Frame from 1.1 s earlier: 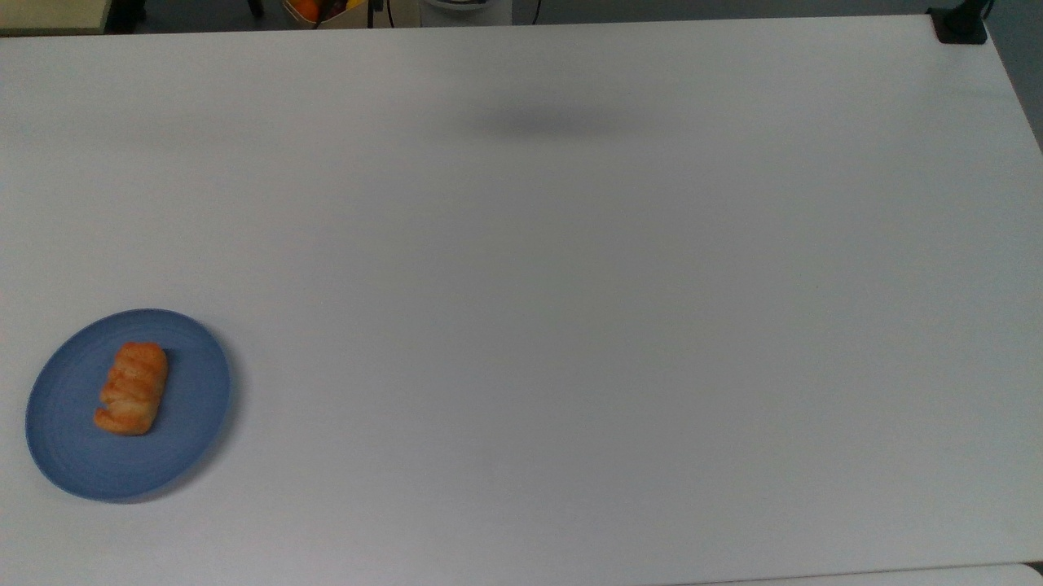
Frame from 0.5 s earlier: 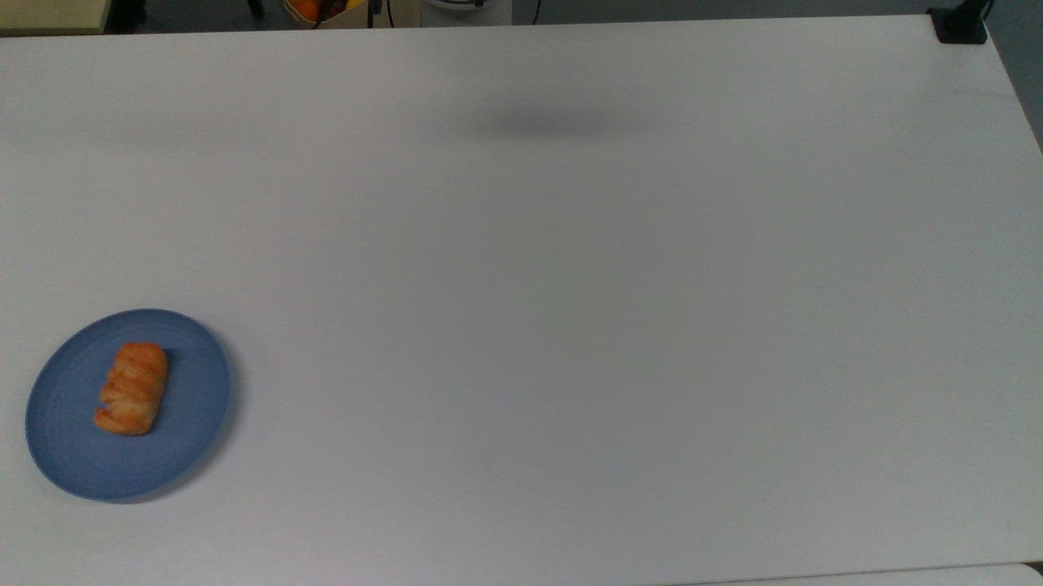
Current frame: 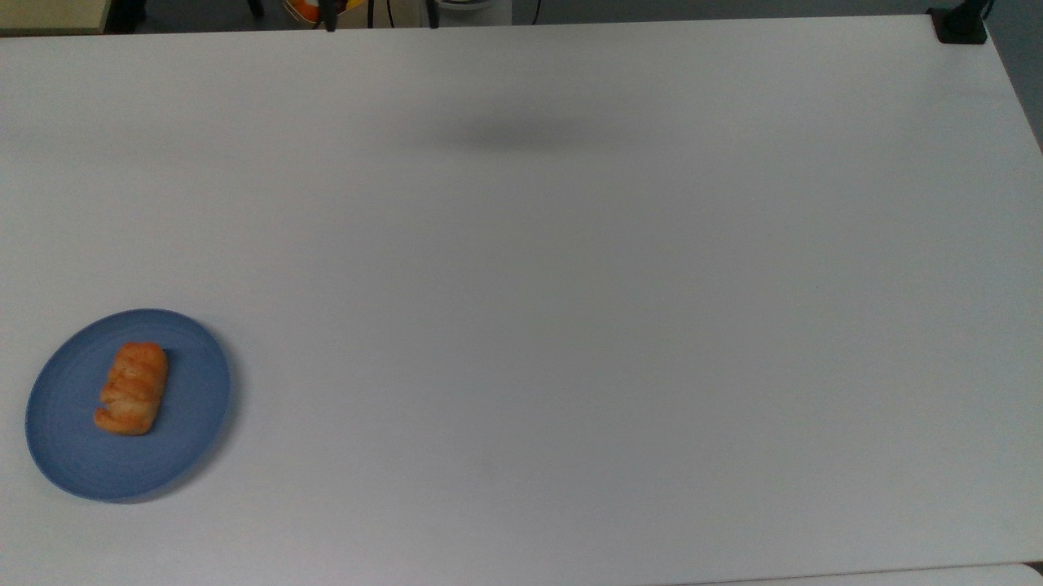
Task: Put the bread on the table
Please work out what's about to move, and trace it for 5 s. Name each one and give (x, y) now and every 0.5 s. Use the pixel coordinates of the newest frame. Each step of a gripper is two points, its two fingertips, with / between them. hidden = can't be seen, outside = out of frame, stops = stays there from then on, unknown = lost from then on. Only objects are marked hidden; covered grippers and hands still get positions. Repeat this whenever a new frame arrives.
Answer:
golden bread roll: (134, 389) (134, 389) (134, 389) (134, 389) (128, 390) (114, 392) (228, 250) (493, 99) (670, 88) (736, 127) (728, 125)
gripper: (330, 31)/(423, 28) (195, 123)/(287, 132) (77, 246)/(165, 266) (82, 335)/(159, 359) (103, 362)/(166, 383) (115, 376)/(126, 379) (214, 236)/(223, 238) (494, 69)/(502, 67) (668, 75)/(675, 73) (731, 115)/(738, 112) (723, 114)/(741, 107)

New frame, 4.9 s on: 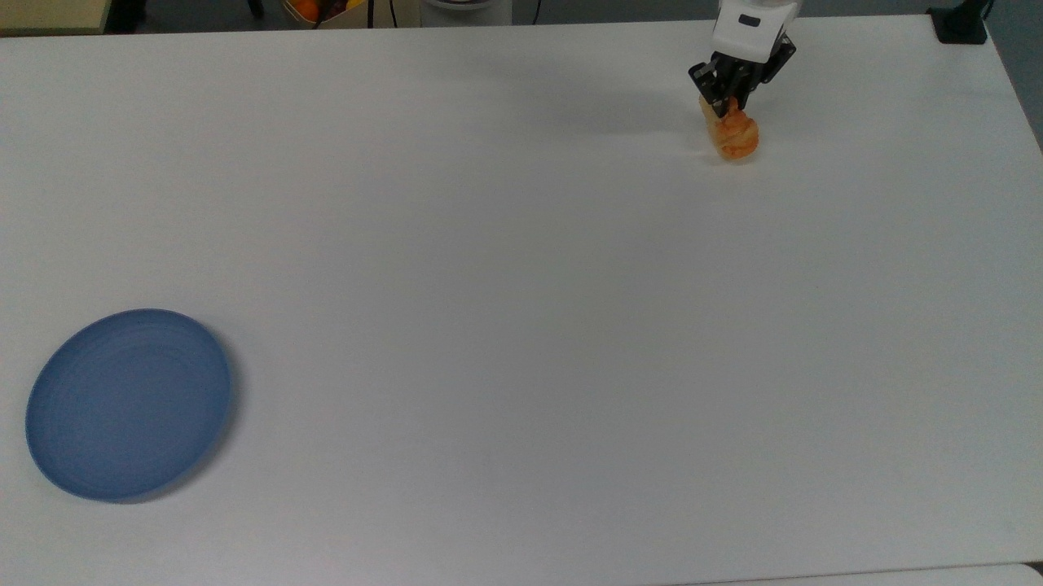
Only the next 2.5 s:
gripper: (724, 113)/(739, 108) (722, 112)/(749, 102) (695, 95)/(746, 83) (596, 41)/(679, 42) (460, 43)/(550, 47) (424, 23)/(516, 21)

